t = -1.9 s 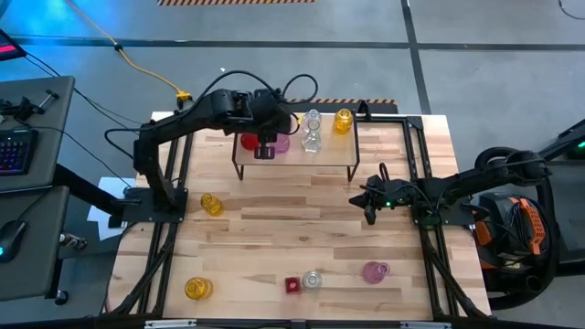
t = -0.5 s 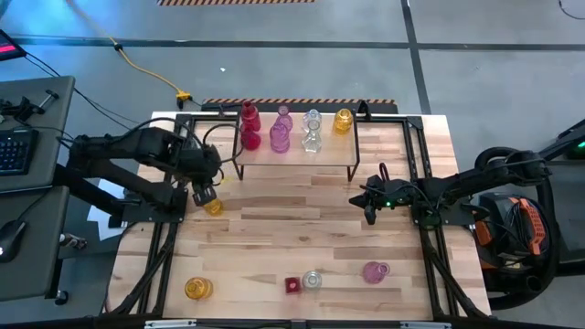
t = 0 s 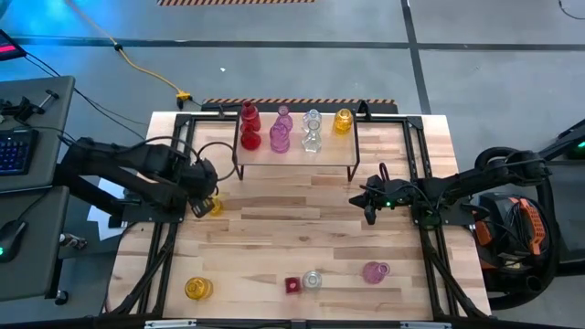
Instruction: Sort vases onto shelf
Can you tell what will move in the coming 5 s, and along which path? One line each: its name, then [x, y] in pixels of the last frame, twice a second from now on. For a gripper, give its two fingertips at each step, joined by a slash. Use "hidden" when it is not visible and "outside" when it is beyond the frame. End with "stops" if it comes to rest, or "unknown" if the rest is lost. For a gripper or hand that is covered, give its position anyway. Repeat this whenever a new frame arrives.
yellow glass vase: [211, 204] [211, 204] [211, 204] [211, 204] [217, 202] [225, 200] [230, 198] [234, 198] [247, 203] [267, 201] [286, 200]
robot's left gripper: [201, 191]/[205, 197] [204, 196]/[208, 201] [207, 201]/[211, 206] [210, 201]/[214, 205] [211, 202]/[212, 202] [218, 200]/[219, 202] [223, 198]/[223, 199] [224, 198]/[225, 199] [237, 203]/[237, 204] [259, 202]/[259, 203] [282, 200]/[282, 201]

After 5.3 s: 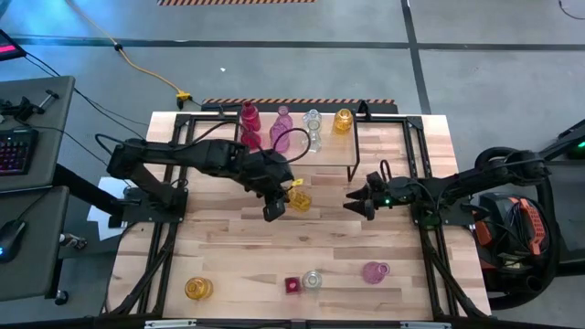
yellow glass vase: [298, 199] [304, 200] [304, 201] [304, 201] [304, 201] [304, 201] [304, 202] [305, 200] [314, 188] [335, 164] [358, 142]
robot's left gripper: [288, 198]/[288, 200] [294, 199]/[294, 200] [295, 200]/[295, 202] [295, 200]/[295, 201] [295, 200]/[295, 201] [294, 199]/[294, 201] [295, 195]/[296, 199] [294, 193]/[296, 199] [288, 179]/[290, 185] [282, 173]/[283, 180] [276, 170]/[277, 177]
robot's right gripper: [343, 205]/[345, 197] [342, 205]/[338, 195] [327, 195]/[327, 176] [309, 204]/[306, 185] [297, 210]/[294, 191] [297, 209]/[295, 196] [296, 209]/[295, 196] [297, 206]/[296, 192] [306, 198]/[305, 184] [335, 162]/[338, 147] [350, 147]/[356, 133]

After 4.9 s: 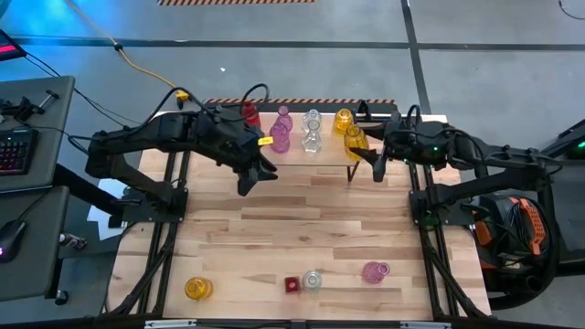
yellow glass vase: [356, 143] [367, 142] [367, 151] [356, 147] [346, 142] [342, 140] stops
robot's right gripper: [350, 146]/[355, 132] [362, 145]/[367, 130] [364, 154]/[369, 142] [352, 149]/[359, 138] [341, 145]/[348, 134] [338, 142]/[346, 133] [335, 144]/[344, 135] [336, 141]/[346, 131] stops

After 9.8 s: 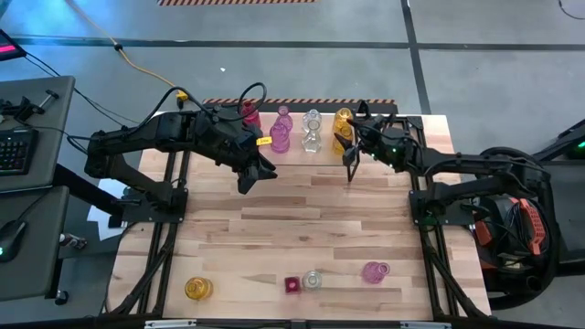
robot's left gripper: [275, 169]/[277, 176] [275, 169]/[277, 176] [273, 170]/[274, 177] [267, 186]/[267, 193] [247, 217]/[246, 225] [236, 238]/[233, 247] [228, 250]/[224, 259] stops
robot's right gripper: [334, 133]/[345, 121] [341, 123]/[352, 110] [352, 135]/[358, 120] [357, 173]/[359, 163] [331, 216]/[334, 207] [315, 259]/[321, 250] [307, 282]/[315, 273] [314, 277]/[325, 263] [312, 281]/[324, 267] stops

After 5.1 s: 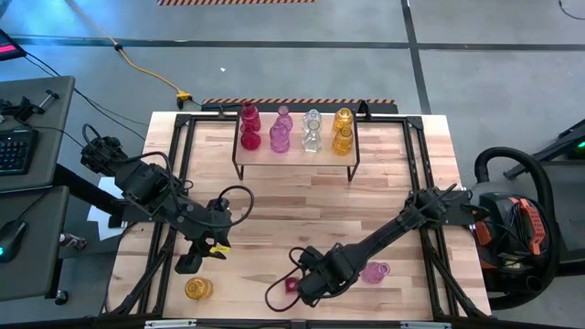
clear glass vase: hidden hidden hidden hidden hidden hidden [304, 261] [300, 224] [306, 191] [312, 157] [316, 149]
robot's left gripper: [229, 249]/[225, 258] [229, 248]/[226, 258] [229, 248]/[226, 258] [230, 248]/[226, 257] [229, 248]/[226, 257] [229, 248]/[225, 257] [231, 246]/[227, 255] [239, 232]/[237, 241] [249, 211]/[249, 220] [253, 197]/[255, 205] [256, 186]/[258, 193]
robot's right gripper: [313, 283]/[324, 269] [311, 282]/[322, 269] [311, 278]/[323, 267] [313, 277]/[320, 270] [317, 273]/[317, 272] [324, 266]/[325, 265] [316, 250]/[316, 249] [308, 218]/[308, 218] [310, 176]/[311, 176] [317, 149]/[317, 148] [319, 140]/[319, 140]

